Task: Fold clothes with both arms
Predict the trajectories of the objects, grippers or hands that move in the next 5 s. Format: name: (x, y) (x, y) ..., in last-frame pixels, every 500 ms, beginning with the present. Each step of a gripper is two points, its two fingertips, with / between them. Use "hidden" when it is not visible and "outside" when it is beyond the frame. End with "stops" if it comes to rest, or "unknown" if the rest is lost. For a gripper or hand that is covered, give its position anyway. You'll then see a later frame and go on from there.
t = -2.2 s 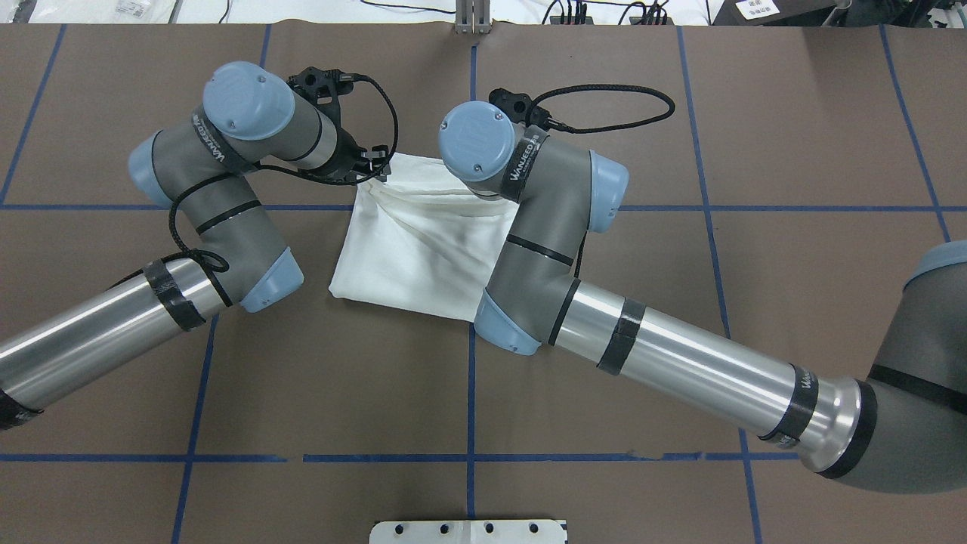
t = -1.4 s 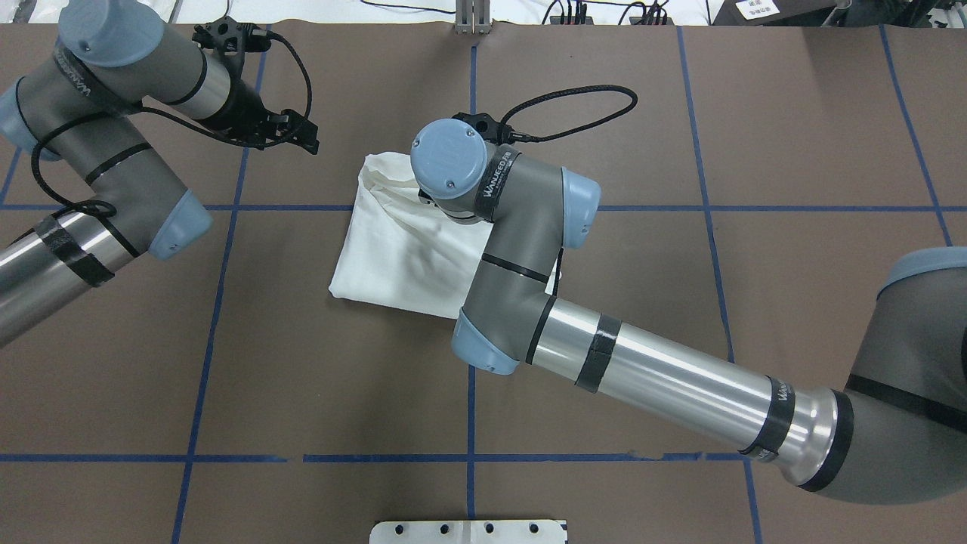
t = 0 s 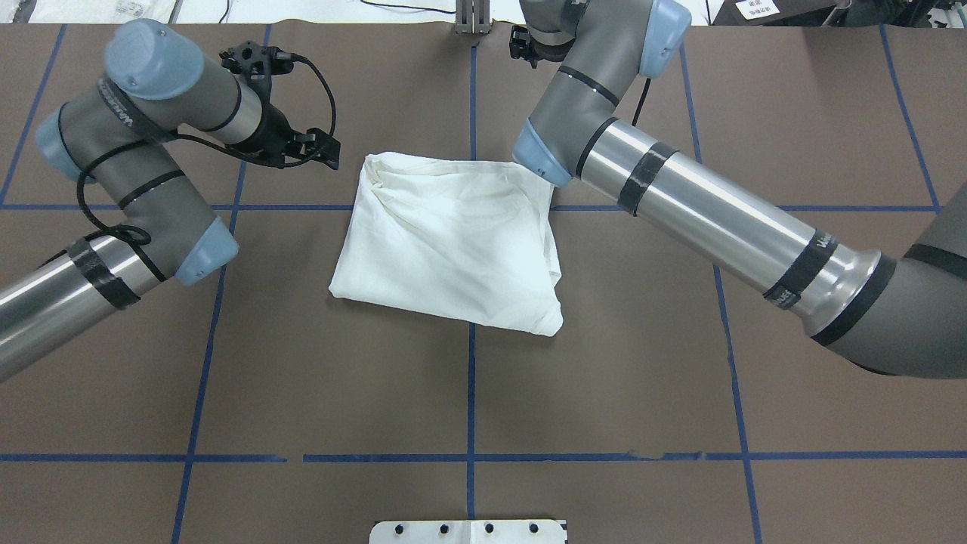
robot's left gripper: (287, 163)/(337, 165) (327, 185)/(379, 187) (342, 177)/(393, 174) (317, 142)/(367, 138) (290, 101)/(342, 101) (245, 91)/(297, 96) (239, 91)/(290, 97) (234, 97)/(285, 103) stops
robot's right gripper: (538, 65)/(591, 71) (550, 74)/(605, 76) (554, 81)/(609, 83) (558, 87)/(612, 89) (534, 115)/(588, 120) (484, 163)/(531, 179) (484, 184)/(521, 200) (494, 185)/(502, 188) (504, 177)/(504, 177) (511, 163)/(517, 165) (488, 168)/(530, 183)

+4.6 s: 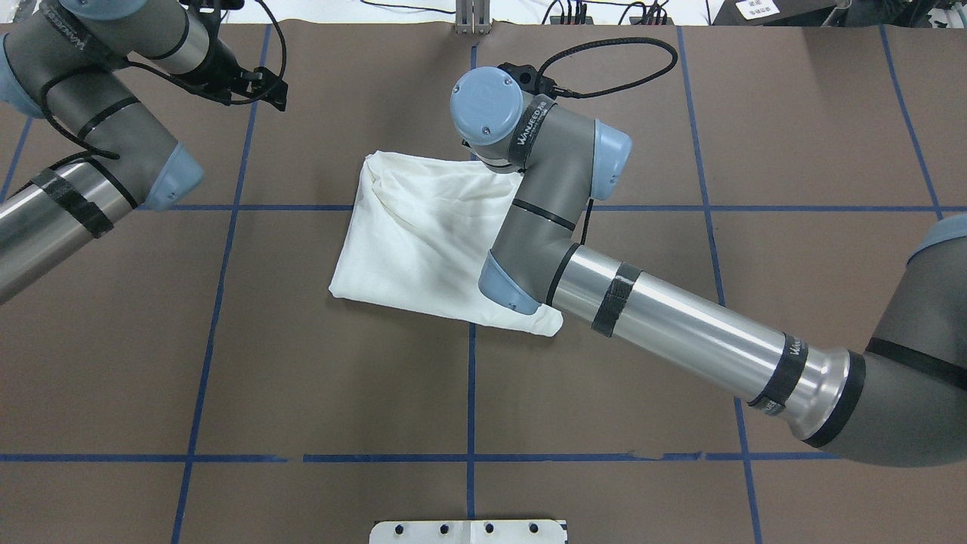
white folded garment: (455, 242) (455, 242) (455, 242) (455, 241) (463, 234) (470, 228) stops
robot's left gripper: (232, 100)/(283, 106) (233, 100)/(283, 106) (232, 101)/(283, 106) (232, 101)/(283, 107) (234, 102)/(284, 107) (234, 102)/(284, 107) (219, 106)/(270, 114) (129, 93)/(181, 114) outside outside outside
robot's right gripper: (502, 163)/(523, 171) (486, 169)/(528, 184) (487, 170)/(519, 182) (502, 173)/(503, 173) (514, 159)/(515, 159) (513, 152)/(524, 155) (524, 128)/(573, 130) (630, 113)/(690, 104) (786, 122)/(842, 107) (914, 186)/outside (960, 231)/outside

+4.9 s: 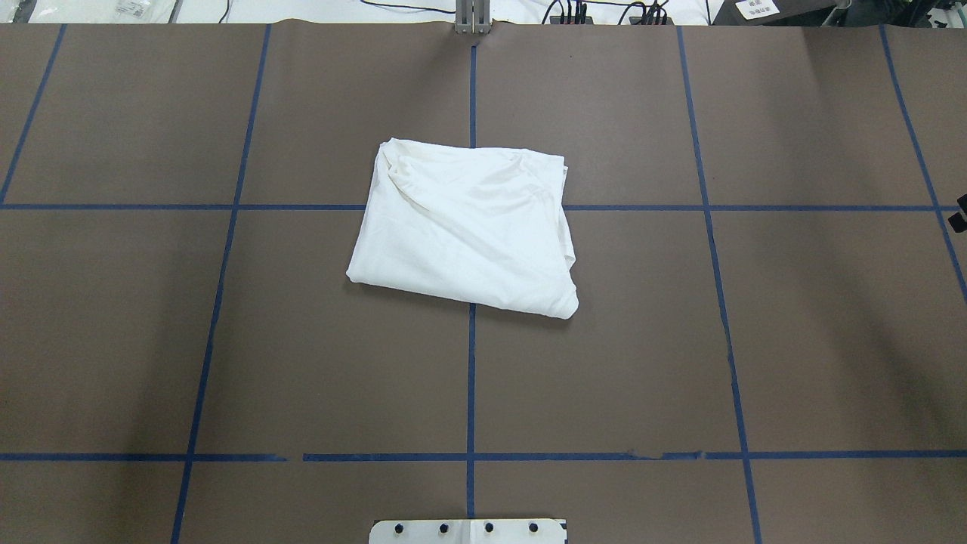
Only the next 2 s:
robot's right gripper: (956, 227)/outside outside outside outside outside

